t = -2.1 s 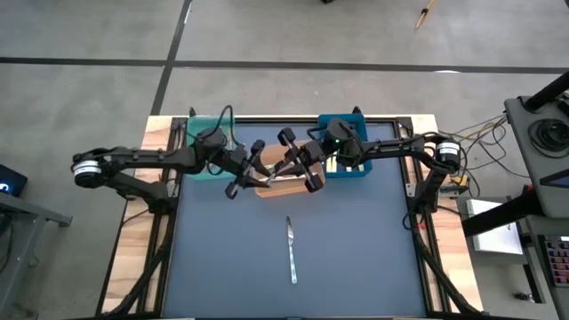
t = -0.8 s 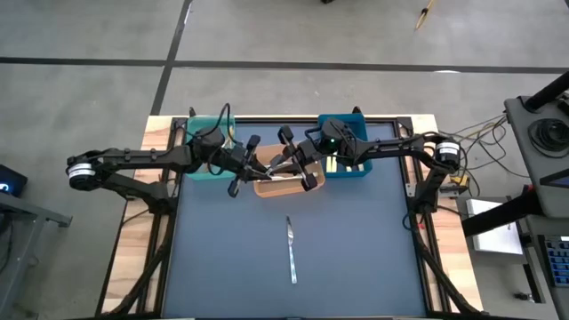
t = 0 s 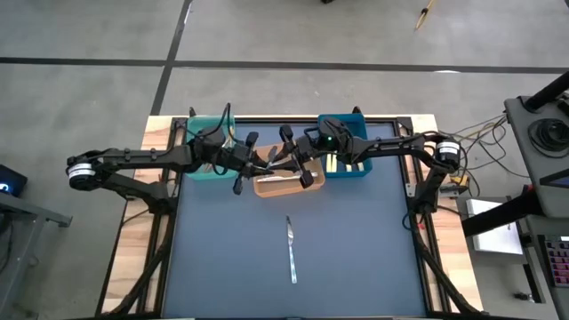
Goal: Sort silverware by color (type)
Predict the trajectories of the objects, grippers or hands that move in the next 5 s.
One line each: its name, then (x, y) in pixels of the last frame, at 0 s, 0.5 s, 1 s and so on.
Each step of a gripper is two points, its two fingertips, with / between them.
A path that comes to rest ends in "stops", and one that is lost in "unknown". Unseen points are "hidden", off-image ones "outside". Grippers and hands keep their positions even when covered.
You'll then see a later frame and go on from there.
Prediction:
silver table knife: (271, 159) (266, 138) (261, 125) (246, 132) hidden hidden hidden (277, 158) (284, 160) stops
robot's left gripper: (274, 171)/(274, 172) (265, 147)/(266, 149) (247, 126)/(247, 127) (252, 128)/(252, 129) (258, 127)/(258, 128) (261, 129)/(262, 130) (260, 150)/(261, 151) (269, 158)/(270, 159) (270, 162)/(270, 163) (270, 165)/(270, 166) (274, 164)/(274, 165)
robot's right gripper: (269, 167)/(268, 164) (269, 153)/(269, 147) (294, 135)/(296, 128) (299, 126)/(301, 119) (299, 130)/(300, 122) (302, 131)/(302, 123) (303, 129)/(304, 121) (312, 129)/(313, 121) (318, 135)/(319, 127) stops

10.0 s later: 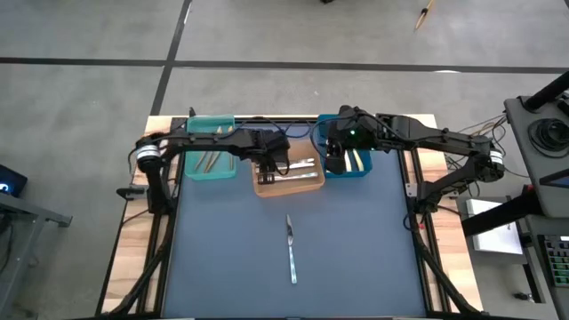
robot's left gripper: (273, 159)/(273, 165) (267, 150)/(267, 156) (254, 148)/(255, 155) (254, 145)/(256, 152) (247, 151)/(250, 156) (244, 155)/(247, 161) (249, 169)/(250, 175) stops
robot's right gripper: (320, 144)/(322, 137) (302, 147)/(305, 141) (288, 153)/(289, 152) (280, 179)/(281, 178) (281, 211)/(281, 210) (283, 234)/(284, 233) (289, 250)/(290, 249) (290, 253)/(291, 252) (291, 246)/(293, 245) (285, 251)/(294, 245) (286, 250)/(294, 246)

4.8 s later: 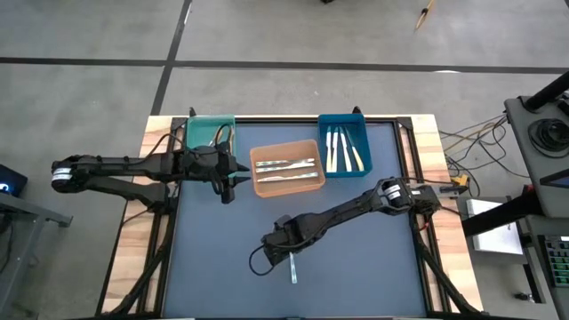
silver table knife: (291, 250) (291, 250) (291, 250) (291, 249) (286, 248) (268, 241) (259, 229) (253, 217) (253, 207) (253, 198) (253, 189)
robot's left gripper: (250, 171)/(250, 178) (249, 171)/(250, 177) (250, 170)/(250, 177) (250, 170)/(251, 177) (247, 168)/(248, 175) (232, 172)/(231, 179) (231, 177)/(229, 185) (235, 187)/(232, 194) (242, 198)/(238, 205) (251, 194)/(248, 202) (259, 194)/(256, 201)
robot's right gripper: (285, 251)/(294, 246) (286, 251)/(295, 246) (289, 250)/(294, 247) (290, 249)/(290, 249) (287, 249)/(288, 249) (273, 242)/(274, 242) (243, 230)/(243, 229) (250, 217)/(250, 216) (248, 205)/(248, 205) (252, 197)/(252, 197) (253, 192)/(252, 191)

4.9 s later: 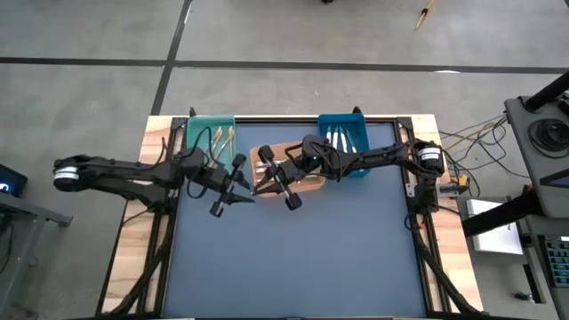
silver table knife: (253, 190) (253, 185) (253, 179) (254, 175) (254, 173) (254, 171) (261, 168) (268, 166) (269, 167) (274, 168) (284, 170)
robot's left gripper: (258, 194)/(255, 201) (259, 195)/(259, 196) (256, 185)/(256, 186) (255, 184)/(255, 184) (249, 181)/(249, 181) (251, 182)/(251, 183) (261, 180)/(261, 181) (267, 178)/(267, 179) (269, 177)/(269, 177) (269, 170)/(270, 175) (266, 162)/(268, 168)
robot's right gripper: (253, 193)/(252, 193) (252, 191)/(252, 191) (250, 183)/(250, 182) (250, 184)/(248, 176) (270, 170)/(271, 162) (281, 164)/(282, 152) (273, 160)/(274, 147) (269, 163)/(269, 150) (270, 158)/(270, 157) (270, 158)/(270, 158) (272, 154)/(272, 154)

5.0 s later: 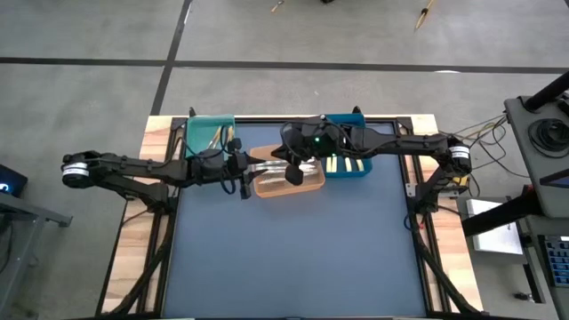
robot's left gripper: (266, 162)/(268, 168) (265, 163)/(267, 169) (266, 162)/(266, 163) (272, 149)/(272, 149) (280, 155)/(280, 155) (283, 156)/(283, 156) (284, 165)/(284, 165) (290, 165)/(290, 165) (290, 165)/(290, 165) (290, 168)/(290, 168) (291, 171)/(291, 171)
robot's right gripper: (272, 154)/(272, 154) (278, 156)/(278, 156) (290, 153)/(290, 153) (299, 138)/(299, 138) (302, 136)/(302, 135) (306, 131)/(306, 130) (311, 135)/(311, 135) stops

